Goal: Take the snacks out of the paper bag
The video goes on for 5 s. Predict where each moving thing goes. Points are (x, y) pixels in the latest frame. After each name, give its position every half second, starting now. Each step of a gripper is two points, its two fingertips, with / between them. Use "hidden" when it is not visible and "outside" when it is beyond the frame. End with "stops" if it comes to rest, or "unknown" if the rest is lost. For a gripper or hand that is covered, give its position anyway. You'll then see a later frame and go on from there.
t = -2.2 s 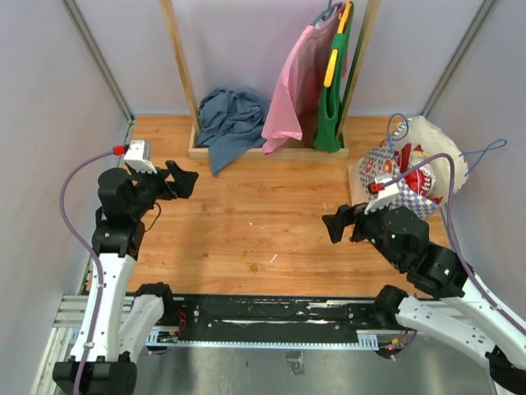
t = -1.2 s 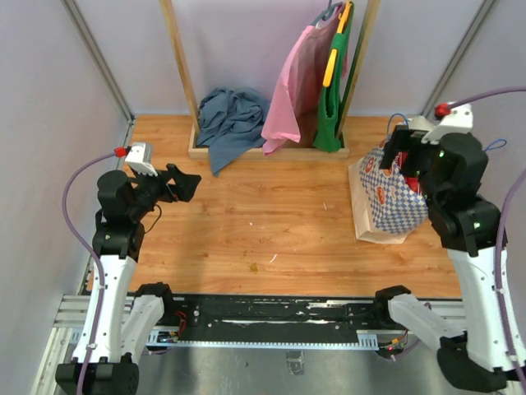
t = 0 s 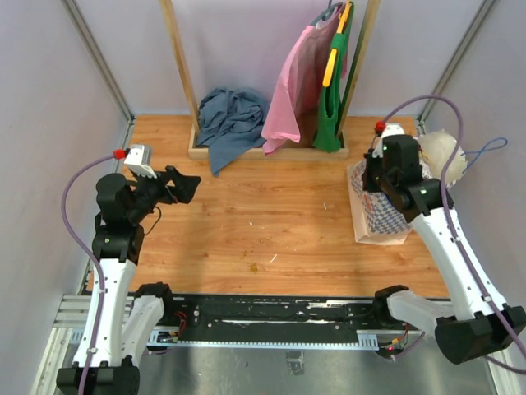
blue checkered paper bag: (401, 188) (323, 224) (242, 230) (226, 230) (226, 230) (227, 229) (234, 220) (246, 204) (252, 197) (251, 197) (248, 199)
red cassava chips bag: hidden (329, 210) (242, 230) (224, 232) (224, 232) (225, 230) (233, 219) (247, 203) (255, 193) stops
blue Burts crisps bag: hidden hidden (201, 230) (201, 230) (201, 230) (202, 230) (210, 225) hidden hidden hidden (228, 206)
orange and yellow candy packet: hidden hidden (261, 224) (261, 224) (261, 224) (261, 220) (261, 204) hidden hidden hidden hidden
purple snack packet: hidden hidden (238, 209) (238, 209) (238, 209) (238, 207) (237, 196) (234, 186) (231, 182) hidden hidden
pink shirt: (301, 82) (301, 82) (301, 82) (301, 82) (301, 82) (301, 82) (302, 82) (307, 88) (312, 98) stops
robot's left gripper: (175, 174)/(200, 177) (165, 174)/(191, 173) (160, 177)/(186, 174) (155, 175)/(184, 183) (175, 192)/(198, 196) (174, 188)/(194, 188) (190, 179)/(211, 180) (194, 147)/(213, 149) (200, 150)/(224, 155) (198, 172)/(217, 175) (205, 178)/(206, 178)
robot's right gripper: (362, 177)/(363, 177) (267, 201)/(268, 201) (185, 209)/(210, 182) (285, 173)/(322, 153) (271, 209)/(298, 193) (283, 205)/(287, 203) (276, 171)/(277, 171) (284, 130)/(285, 130) (275, 130)/(301, 117) (245, 176)/(269, 155) (218, 201)/(240, 183)

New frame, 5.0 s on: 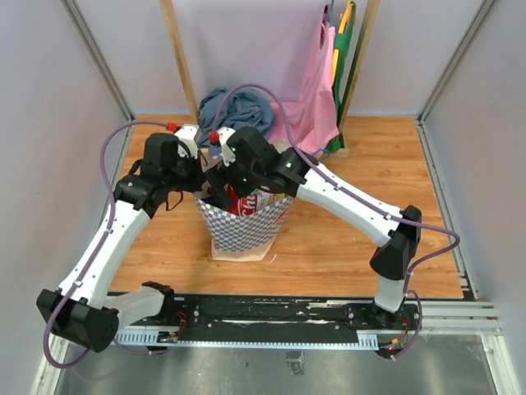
blue checkered paper bag: (248, 199) (248, 199) (248, 199) (248, 199) (244, 197) (221, 188) (203, 180) stops
red cassava chips bag: (253, 195) (253, 195) (250, 186) (324, 143) (357, 174) (371, 188) (380, 173) (382, 166) stops
blue Burts crisps bag: (228, 206) (228, 206) (230, 206) (233, 204) (230, 201) (214, 185) (196, 174) stops
orange and yellow candy packet: hidden hidden hidden (270, 184) (269, 189) (247, 185) (235, 182) stops
purple snack packet: hidden (224, 188) (224, 187) (228, 183) (231, 178) (222, 165) stops
teal snack packet: hidden hidden hidden (249, 191) (248, 190) (231, 182) hidden (214, 178) stops
robot's left gripper: (205, 178)/(205, 178) (205, 178)/(205, 178) (204, 178)/(204, 178) (203, 178)/(203, 178) (195, 166)/(195, 166) (192, 131)/(192, 131) (212, 142)/(224, 152) (197, 158)/(226, 175) (157, 183)/(190, 172) (148, 204)/(179, 193) (146, 195)/(162, 190)
robot's right gripper: (217, 200)/(239, 182) (227, 193)/(232, 189) (232, 177)/(233, 176) (319, 112)/(320, 111) (420, 138)/(421, 137) (383, 164)/(384, 164) (345, 175)/(376, 176) (276, 218)/(302, 199) (236, 175)/(265, 158) (236, 167)/(263, 151) (254, 168)/(259, 165)

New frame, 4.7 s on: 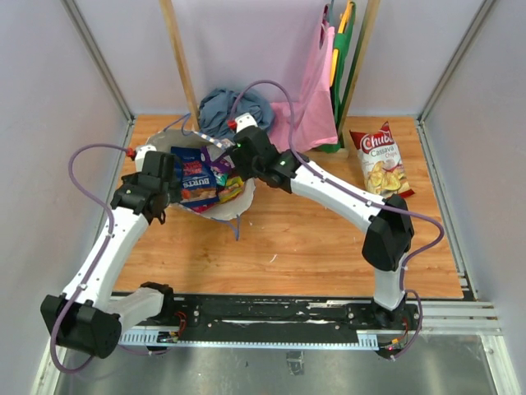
blue checkered paper bag: (200, 175) (205, 177) (210, 183) (225, 200) (230, 207) (230, 207) (230, 207) (230, 207) (231, 206) (228, 194) (224, 192)
blue Burts crisps bag: (194, 177) (195, 177) (199, 183) (221, 207) (229, 219) (229, 221) (228, 222) (226, 220) (225, 216) (214, 200) (207, 201)
orange and yellow candy packet: (233, 184) (233, 184) (239, 191) (254, 204) (260, 209) (261, 209) (261, 209) (261, 209) (261, 208) (258, 197) (255, 196)
purple snack packet: (218, 164) (219, 165) (228, 174) (243, 193) (248, 199) (248, 198) (250, 198) (250, 199) (249, 199) (242, 189) hidden
robot's left gripper: (143, 202)/(169, 194) (158, 187)/(160, 186) (164, 191)/(164, 191) (207, 211)/(207, 211) (210, 242)/(221, 240) (230, 223)/(256, 228) (212, 150)/(246, 155) (200, 141)/(228, 141) (205, 160)/(231, 161) (205, 144)/(231, 146) (202, 147)/(229, 149)
robot's right gripper: (245, 167)/(262, 158) (256, 169)/(257, 169) (264, 179)/(265, 179) (279, 205)/(280, 204) (285, 218)/(311, 212) (293, 235)/(322, 224) (263, 251)/(273, 242) (229, 238)/(229, 237) (214, 229)/(215, 228) (206, 205)/(207, 205) (207, 221)/(225, 207)

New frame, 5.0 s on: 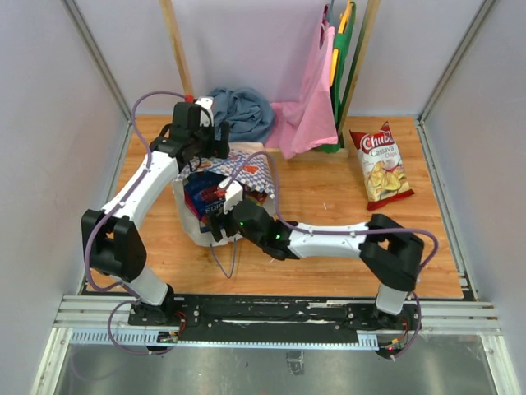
blue Burts crisps bag: (207, 202) (208, 200) (210, 201) (210, 202) (210, 202) (209, 205) (219, 224) (273, 257) (319, 229) (324, 220) (320, 220)
robot's left gripper: (201, 147)/(228, 149) (189, 145)/(215, 143) (189, 145)/(214, 142) (191, 146)/(216, 143) (191, 146)/(216, 143) (187, 141)/(212, 138) (171, 148)/(198, 146) (215, 216)/(236, 220) (224, 233)/(250, 235) (223, 212)/(247, 213) (234, 209)/(256, 212)
robot's right gripper: (207, 221)/(226, 207) (208, 211)/(228, 201) (211, 206)/(234, 197) (218, 206)/(242, 198) (217, 206)/(230, 201) (219, 207)/(220, 207) (226, 229)/(227, 229) (296, 260)/(296, 260) (331, 234)/(333, 234) (332, 220)/(333, 220) (322, 203)/(342, 208)

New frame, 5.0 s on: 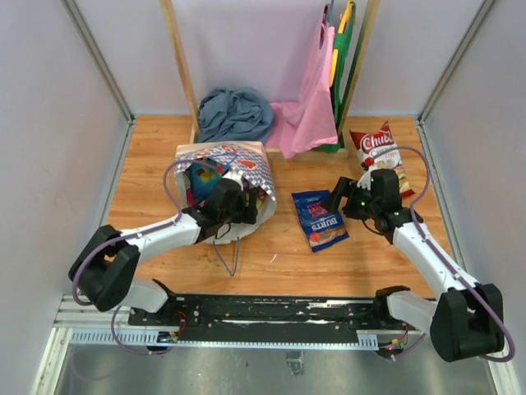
orange and yellow candy packet: (248, 200) (248, 200) (247, 200) (234, 205) (190, 181) (146, 158) (128, 135) (141, 138) (151, 159) (150, 155) (156, 157)
robot's left gripper: (234, 208)/(257, 211) (241, 213)/(254, 215) (246, 214)/(246, 214) (228, 208)/(228, 208) (196, 198)/(196, 198) (144, 165)/(144, 165) (137, 144)/(137, 144) (131, 136)/(131, 136) (145, 165)/(145, 165) (146, 149)/(146, 149) (161, 171)/(164, 170)
robot's right gripper: (322, 204)/(342, 208) (325, 204)/(347, 207) (326, 206)/(349, 209) (327, 207)/(350, 210) (327, 211)/(350, 214) (326, 215)/(349, 217) (325, 218)/(348, 219) (323, 226)/(346, 227) (322, 228)/(345, 229) (321, 232)/(342, 233) (320, 236)/(340, 237)

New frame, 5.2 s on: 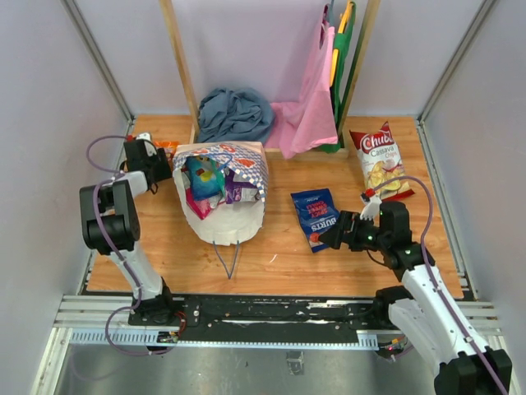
purple snack packet: (241, 189) (241, 189) (241, 189) (241, 189) (241, 189) (241, 189) (241, 189) (241, 189) (240, 189) (234, 193) (228, 202)
robot's left gripper: (153, 176)/(170, 171) (140, 153)/(165, 144) (142, 167)/(167, 156) (152, 191)/(177, 183) (158, 195)/(182, 188) stops
robot's right gripper: (320, 237)/(340, 238) (320, 238)/(341, 239) (322, 236)/(344, 237) (277, 247)/(302, 225) (219, 245)/(240, 218) (210, 224)/(226, 204) (222, 209)/(235, 196) (233, 203)/(235, 200) (236, 194)/(236, 193) (223, 191)/(224, 191) (246, 208)/(247, 207)

